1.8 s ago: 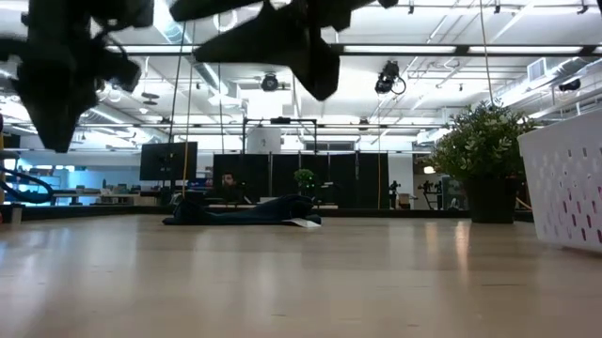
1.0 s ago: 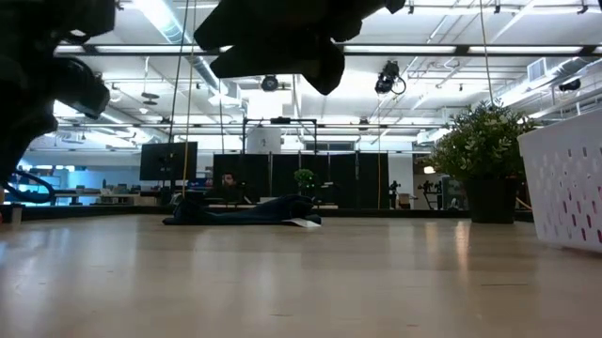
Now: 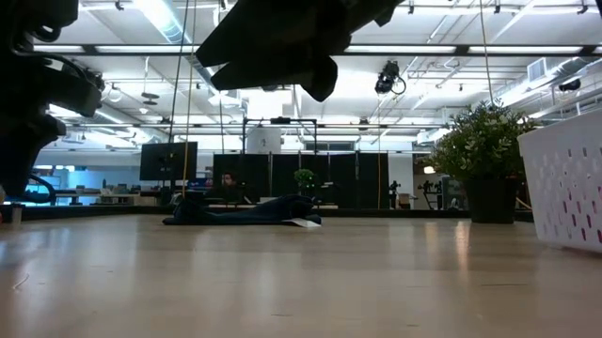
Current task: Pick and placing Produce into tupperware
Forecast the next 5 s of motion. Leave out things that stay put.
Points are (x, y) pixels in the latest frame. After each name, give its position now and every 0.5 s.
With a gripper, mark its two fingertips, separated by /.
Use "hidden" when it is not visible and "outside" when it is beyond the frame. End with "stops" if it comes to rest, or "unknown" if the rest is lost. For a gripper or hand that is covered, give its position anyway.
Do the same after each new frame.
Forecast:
robot's left gripper: (15, 197)/outside (17, 197)/outside (45, 194)/(22, 192) (42, 206)/(12, 209) (20, 222)/outside outside outside (251, 30)/(249, 22) outside outside outside
robot's right gripper: (197, 55)/(211, 80) (197, 41)/(211, 71) (197, 38)/(212, 68) (197, 39)/(212, 69) (197, 39)/(211, 69) (197, 39)/(212, 69) (217, 42)/(230, 71) outside outside outside outside

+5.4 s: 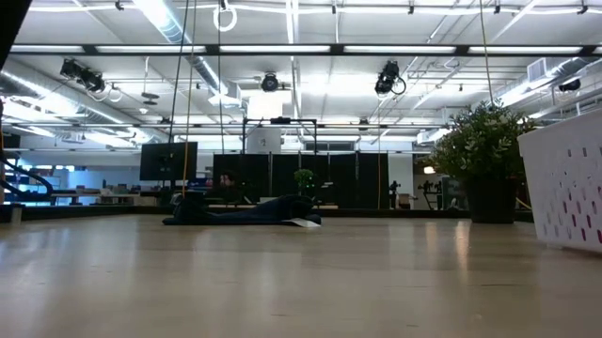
robot's left gripper: outside outside outside outside outside outside outside outside outside outside (32, 79)/(8, 62)

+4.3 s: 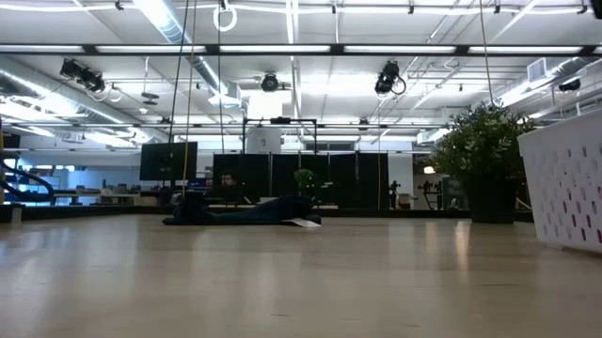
robot's left gripper: outside (96, 28)/(75, 2) outside outside outside outside outside (124, 62)/(115, 55) outside outside outside

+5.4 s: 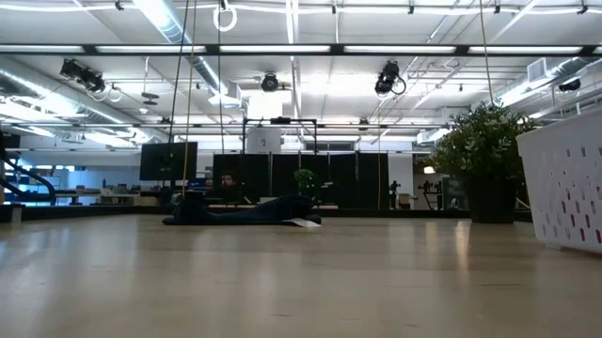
robot's left gripper: outside outside outside outside (198, 37)/outside (41, 157)/outside (6, 229)/outside outside (80, 211)/(79, 211) outside outside
robot's right gripper: outside (344, 14)/(344, 14) outside outside (532, 2)/(533, 22) outside outside outside outside outside outside

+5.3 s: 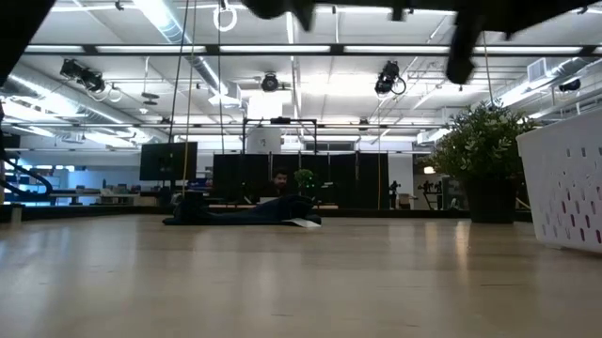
robot's left gripper: outside outside (554, 12)/outside outside outside outside (104, 17)/outside (113, 48)/(103, 27) (104, 23)/outside (88, 3)/outside outside
robot's right gripper: outside outside outside outside outside outside (364, 4)/(363, 16) (444, 34)/(438, 45) (455, 59)/(451, 70) (456, 70)/(451, 81) (456, 70)/(451, 81)

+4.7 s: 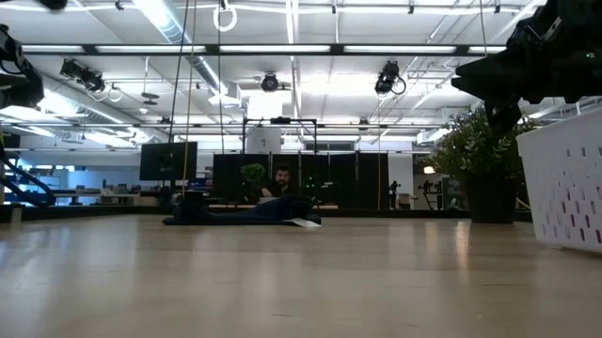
robot's left gripper: outside outside (150, 29)/(134, 10) (156, 68)/(143, 52) (144, 81)/(125, 66) (135, 91)/(116, 77) (135, 91)/(116, 75) (135, 75)/(115, 57) (131, 62)/(112, 48) (153, 89)/(143, 74) (156, 90)/(148, 75)

